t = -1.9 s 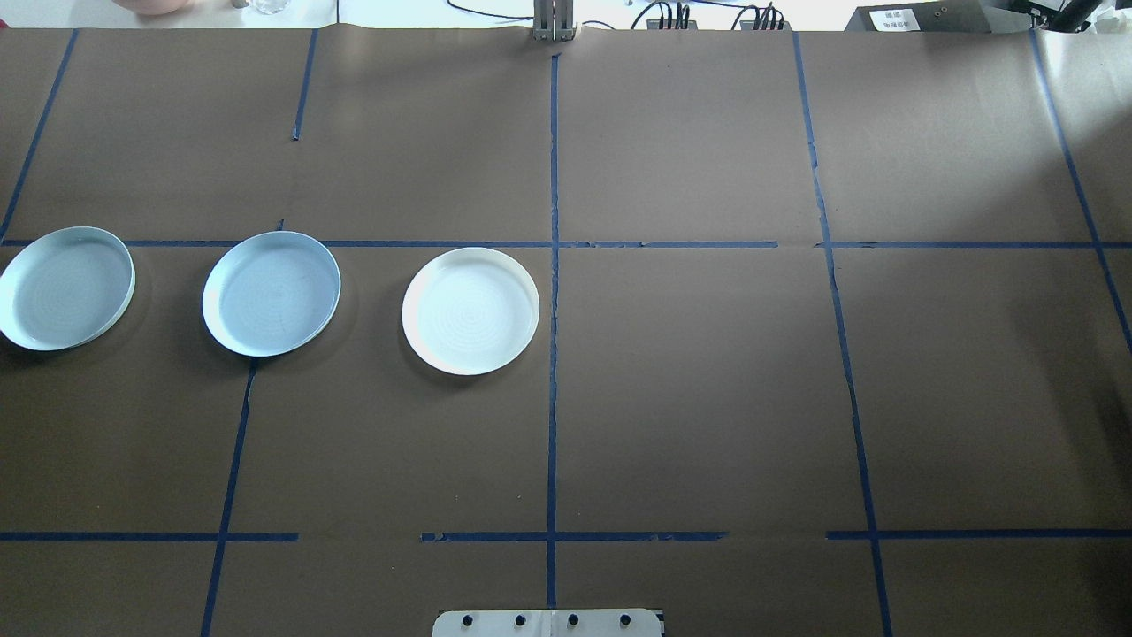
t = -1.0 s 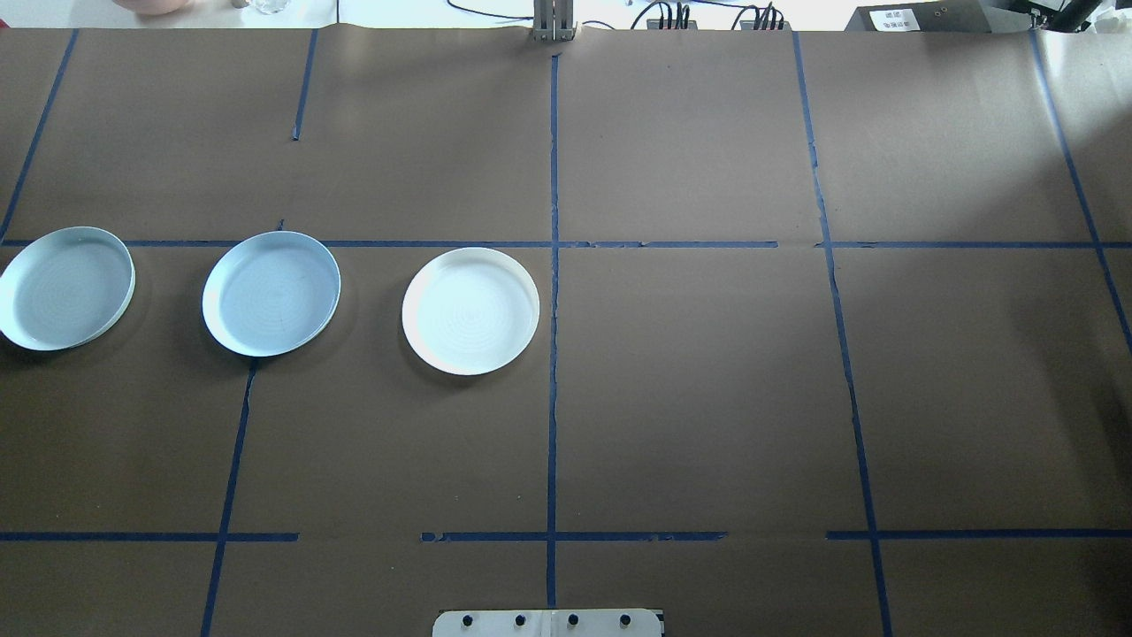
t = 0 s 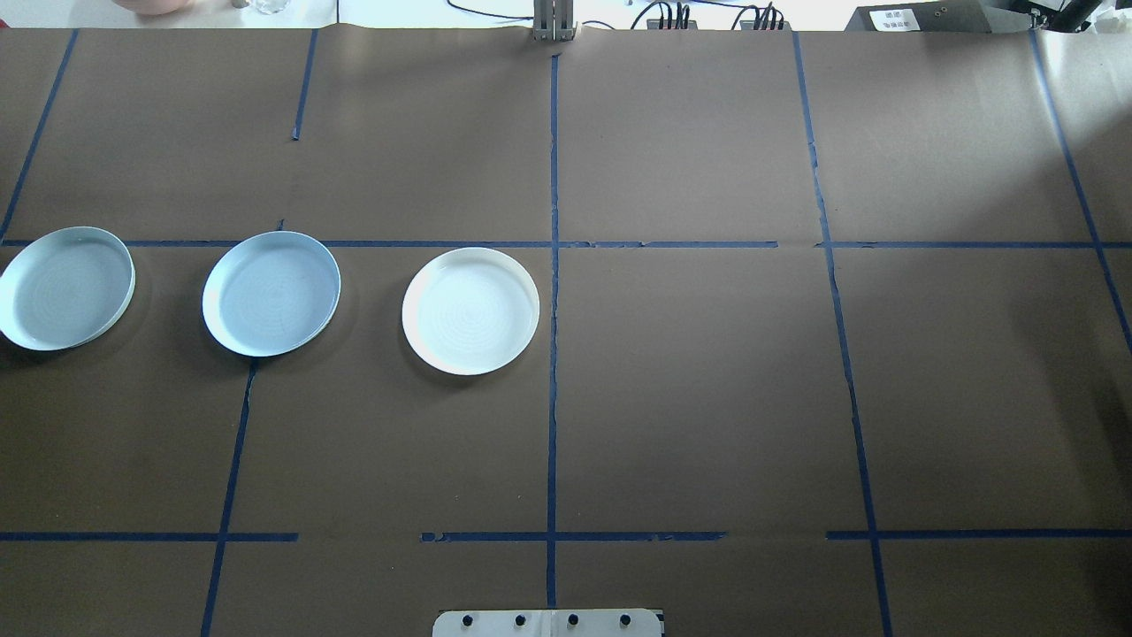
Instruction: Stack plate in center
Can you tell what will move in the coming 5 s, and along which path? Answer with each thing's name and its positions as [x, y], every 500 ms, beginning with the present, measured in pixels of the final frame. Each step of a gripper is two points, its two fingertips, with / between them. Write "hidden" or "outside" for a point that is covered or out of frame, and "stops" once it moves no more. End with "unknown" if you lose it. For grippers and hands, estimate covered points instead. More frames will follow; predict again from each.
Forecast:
light blue plate: [65, 288] [65, 288] [65, 288] [65, 288] [65, 288] [72, 288] [63, 263] [106, 260] [202, 277] [247, 287] [262, 290]
black robot gripper: outside outside outside [14, 278]/[0, 285] [22, 281]/[0, 289] [23, 286]/[9, 292] outside [58, 258]/[53, 264] [145, 270]/[140, 275] [191, 278]/[185, 283] [208, 277]/[197, 283]

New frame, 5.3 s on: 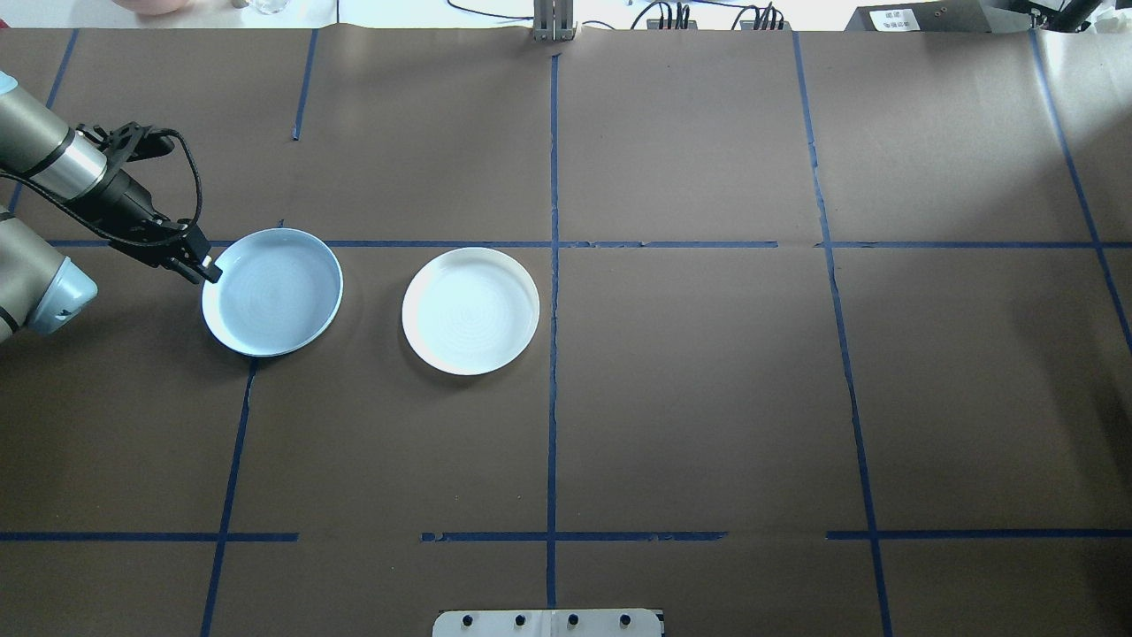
white plate: [470, 311] [470, 311] [470, 311] [470, 311] [474, 309] [450, 284] [360, 239] [283, 248] [255, 264] [261, 277] [271, 290]
black robot gripper: [219, 276]/[205, 283] [277, 254]/[234, 260] [356, 256]/[309, 264] [425, 290]/[377, 300] [430, 310]/[400, 317] [387, 288]/[381, 294] [295, 244]/[290, 250] [218, 253]/[213, 258] [190, 268]/[185, 273] [189, 272]/[162, 279] [159, 267]/[104, 273]

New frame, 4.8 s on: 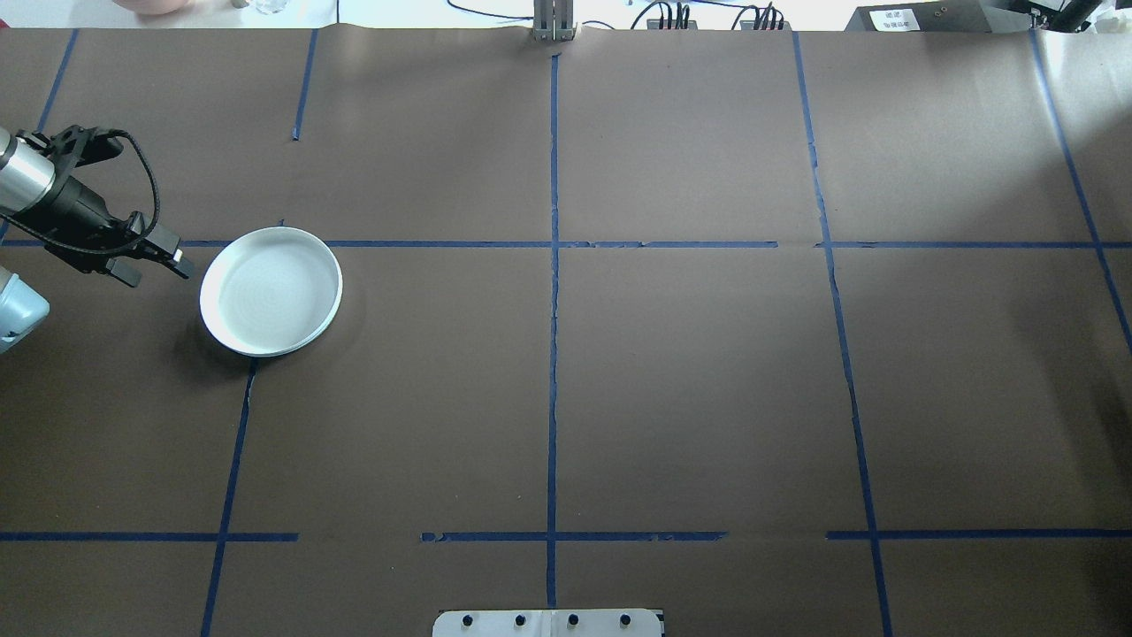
black robot gripper: [189, 276]/[136, 285] [127, 257]/[71, 260] outside outside outside outside outside outside outside outside outside

